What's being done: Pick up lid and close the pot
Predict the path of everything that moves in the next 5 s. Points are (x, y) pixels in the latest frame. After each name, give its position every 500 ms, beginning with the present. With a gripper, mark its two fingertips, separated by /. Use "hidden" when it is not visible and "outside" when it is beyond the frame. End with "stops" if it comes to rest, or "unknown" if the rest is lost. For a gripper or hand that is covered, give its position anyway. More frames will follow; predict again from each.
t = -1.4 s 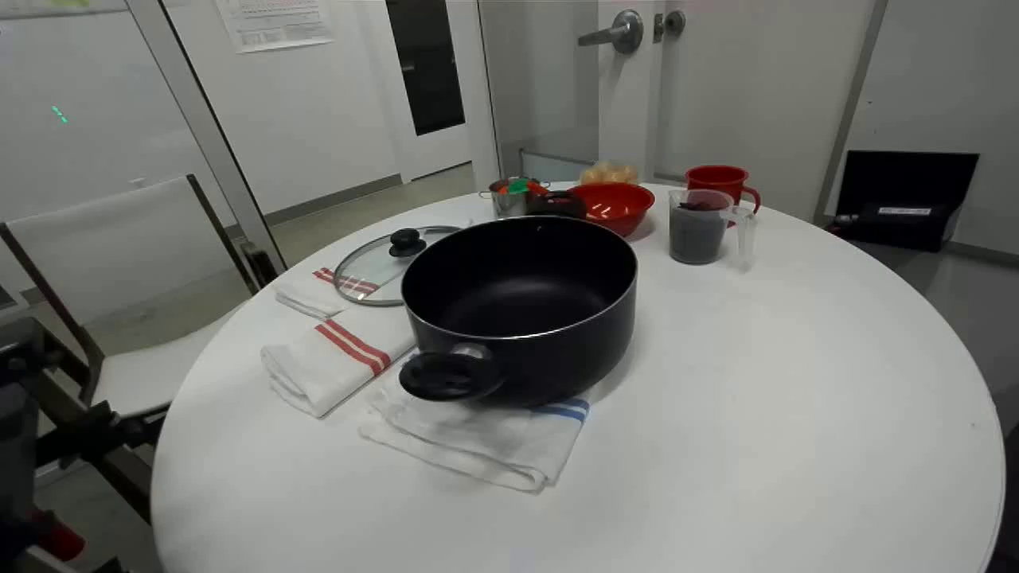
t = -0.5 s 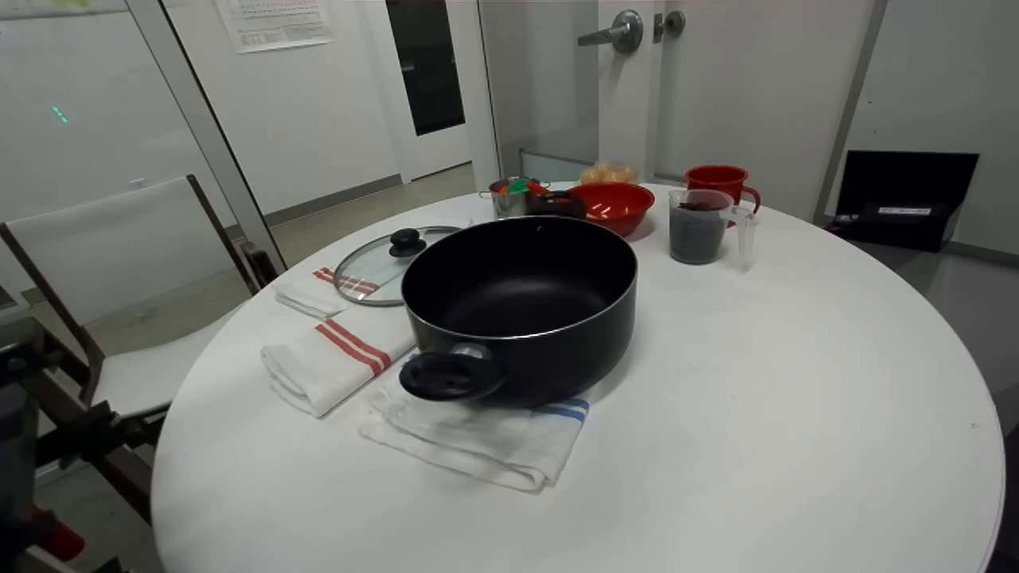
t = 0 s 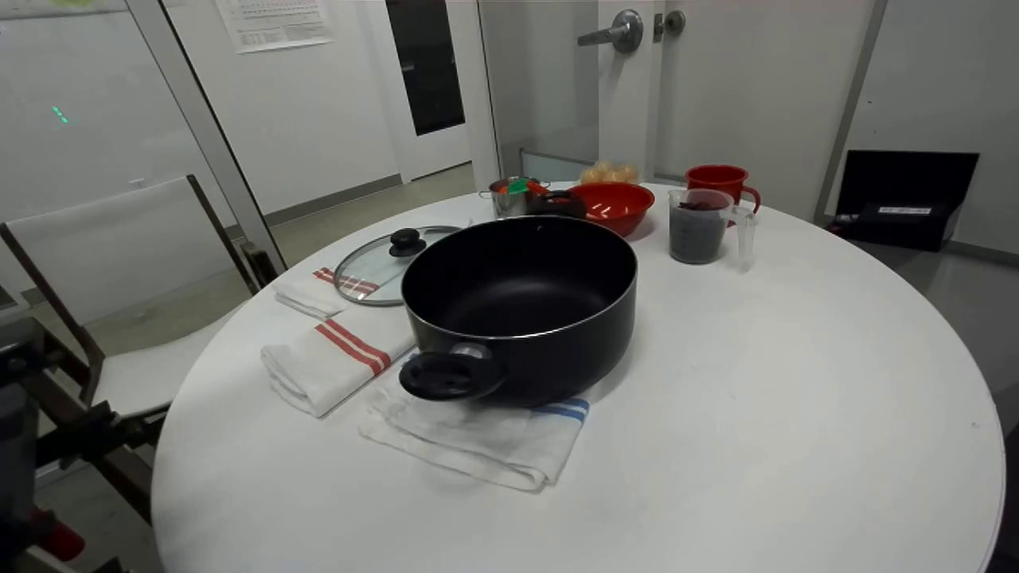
gripper: outside outside outside (497, 50)/(393, 56) (490, 114)/(411, 118) (474, 162)/(413, 170) (449, 191)/(402, 203) (427, 220)/(385, 235) (419, 235)/(381, 250) (416, 239)/(395, 249) (418, 238)/(398, 247)

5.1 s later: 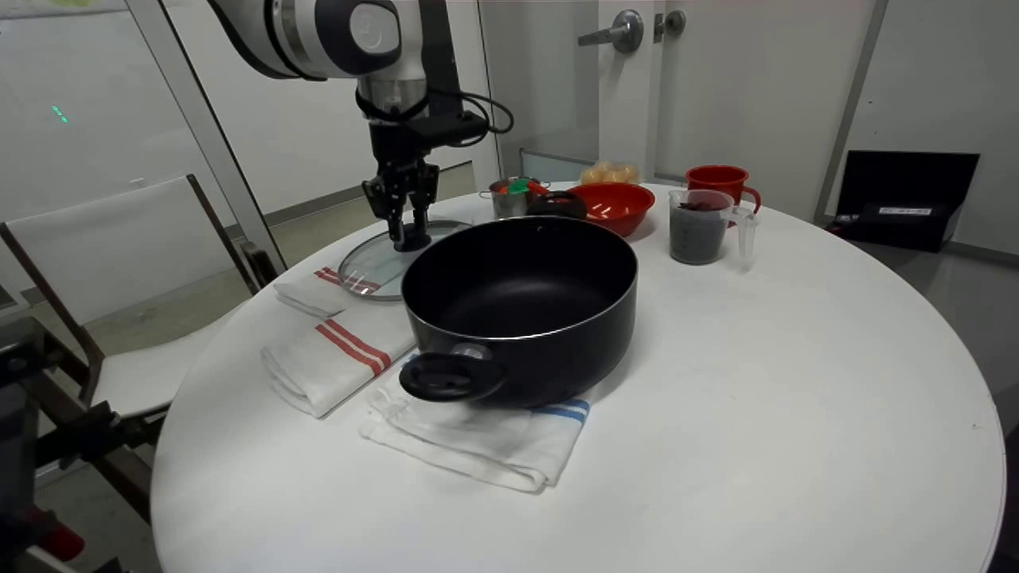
glass lid with black knob: (411, 258) (424, 227) (437, 197) (452, 169) (492, 174) (511, 190) (522, 212) (533, 233) (537, 248) (533, 256) (524, 259)
gripper: (420, 234)/(400, 244) (421, 192)/(400, 200) (422, 149)/(399, 155) (461, 140)/(434, 145) (505, 143)/(474, 148) (537, 153)/(502, 156) (551, 177)/(511, 178) (550, 197)/(508, 199) (554, 211)/(509, 213) (547, 221)/(503, 222) (536, 223)/(491, 224)

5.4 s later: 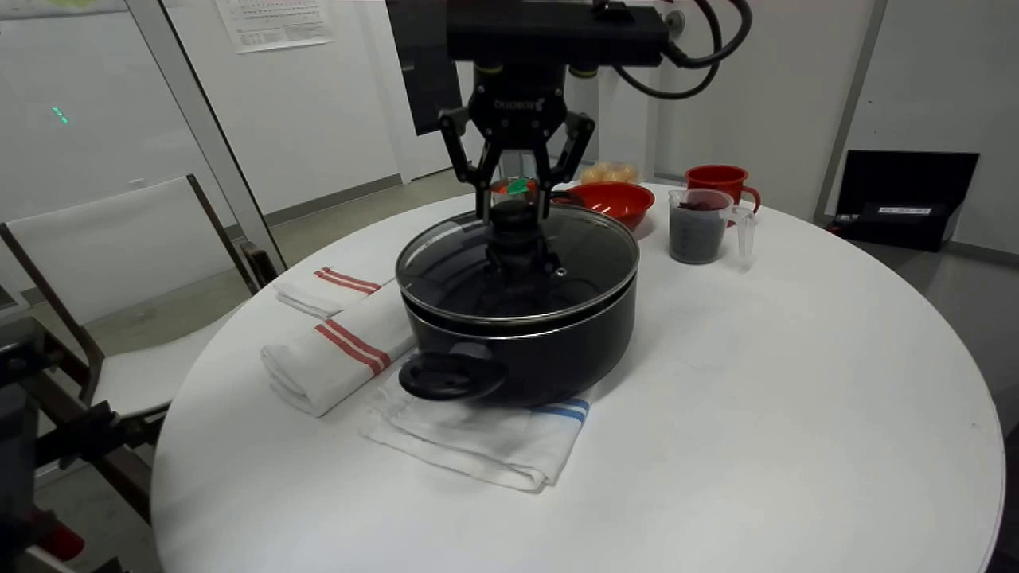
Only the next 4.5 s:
gripper: (534, 224)/(489, 225) (528, 230)/(483, 229) (531, 233)/(486, 232) (533, 233)/(488, 232) (534, 233)/(489, 231) (537, 231)/(492, 229) (540, 229)/(495, 226) (570, 214)/(486, 209) (573, 208)/(488, 204) (555, 180)/(469, 178)

